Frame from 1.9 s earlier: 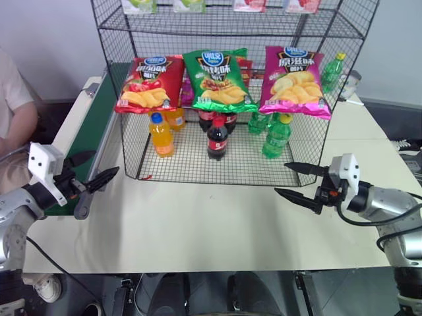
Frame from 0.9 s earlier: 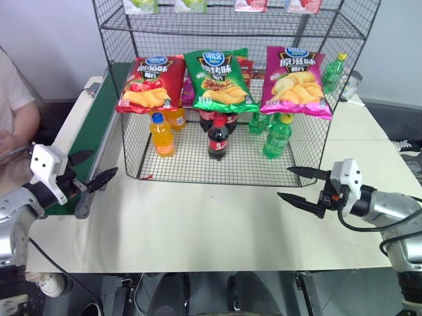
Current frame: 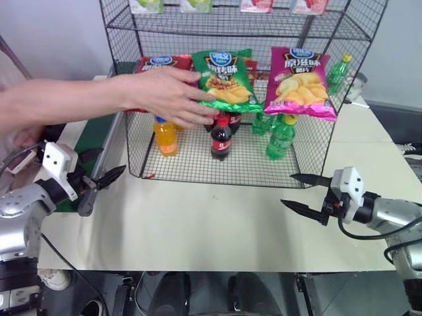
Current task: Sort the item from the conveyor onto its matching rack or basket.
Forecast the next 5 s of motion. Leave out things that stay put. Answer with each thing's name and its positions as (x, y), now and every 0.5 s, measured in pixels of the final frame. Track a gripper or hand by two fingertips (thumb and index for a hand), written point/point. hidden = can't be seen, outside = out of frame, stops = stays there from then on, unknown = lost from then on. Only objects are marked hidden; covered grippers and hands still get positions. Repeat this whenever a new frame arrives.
green chip bag: (226, 81) (212, 73) (202, 75) (193, 72) (114, 49) (18, 47) (79, 55) (112, 79) (109, 94) (102, 106) (93, 122)
red chip bag: (156, 84) (155, 88) (157, 93) (155, 83) (160, 81) stops
left gripper: (104, 149)/(126, 165) (112, 146)/(133, 163) (123, 146)/(143, 164) (119, 148)/(139, 164) (119, 146)/(139, 164) (120, 147)/(140, 165) (119, 149)/(139, 168) (118, 150)/(139, 168) (98, 154)/(122, 172) (69, 157)/(98, 177) (51, 168)/(80, 194)
right gripper: (289, 176)/(280, 200) (291, 174)/(281, 199) (291, 172)/(280, 196) (285, 166)/(274, 192) (283, 169)/(274, 194) (282, 171)/(274, 196) (280, 171)/(272, 196) (278, 172)/(270, 197) (264, 174)/(258, 202) (244, 178)/(241, 210) (221, 174)/(220, 209)
human hand: (201, 76)/(216, 98) (188, 67)/(194, 72) (180, 83)/(187, 86) (175, 65)/(181, 73) outside outside (91, 25)/(104, 28) (125, 59)/(139, 56) outside outside outside

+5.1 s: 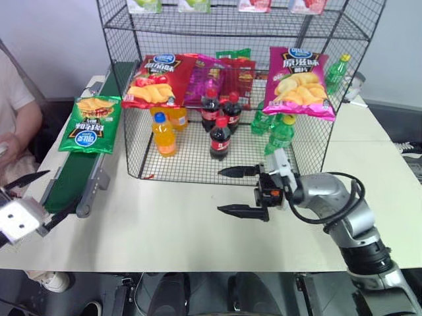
green chip bag: (91, 124) (81, 143) (68, 163) (51, 174) (50, 176) (60, 167) (85, 153) (123, 147) (154, 136) (178, 133) (194, 136)
left gripper: (50, 171)/(79, 199) (20, 196)/(45, 224) (24, 190)/(48, 218) (36, 189)/(60, 214) (42, 195)/(58, 209) (49, 194)/(53, 195) (60, 181)/(64, 183) (80, 179)/(85, 181) (96, 167)/(100, 169) (121, 162)/(127, 164) (132, 159)/(138, 161)
right gripper: (218, 172)/(217, 208) (215, 172)/(216, 206) (218, 175)/(218, 208) (222, 173)/(221, 207) (224, 170)/(224, 203) (226, 166)/(225, 198) (229, 167)/(231, 195) (236, 173)/(245, 190) (237, 173)/(248, 184) (234, 163)/(231, 170) (243, 167)/(231, 179)

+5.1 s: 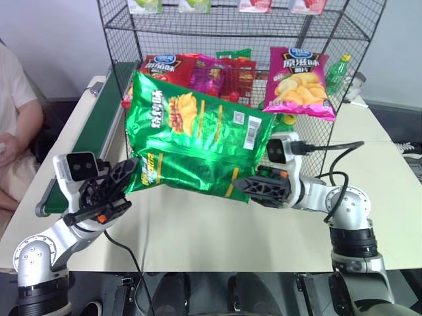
green chip bag: (196, 137) (204, 136) (204, 117) (224, 88) (231, 75) (235, 74) (227, 71) (216, 68) (218, 73) (218, 79) (218, 79)
red chip bag: (159, 81) (159, 81) (159, 79) (157, 79) (157, 79) (157, 79) (155, 79) (152, 79) stops
left gripper: (134, 158)/(139, 160) (133, 157)/(138, 159) (124, 151)/(125, 158) (120, 144)/(134, 158) (122, 141)/(142, 160) (131, 142)/(152, 165) (136, 145)/(158, 168) (139, 147)/(159, 170) (138, 150)/(159, 173) (132, 156)/(152, 178) (121, 162)/(142, 182)
right gripper: (245, 168)/(232, 182) (224, 171)/(220, 174) (236, 141)/(235, 145) (257, 85)/(256, 89) (260, 74)/(255, 79) (259, 79)/(247, 87) (250, 73)/(231, 93) (240, 65)/(216, 100) (235, 76)/(209, 109) (240, 103)/(217, 130) (264, 126)/(249, 151)

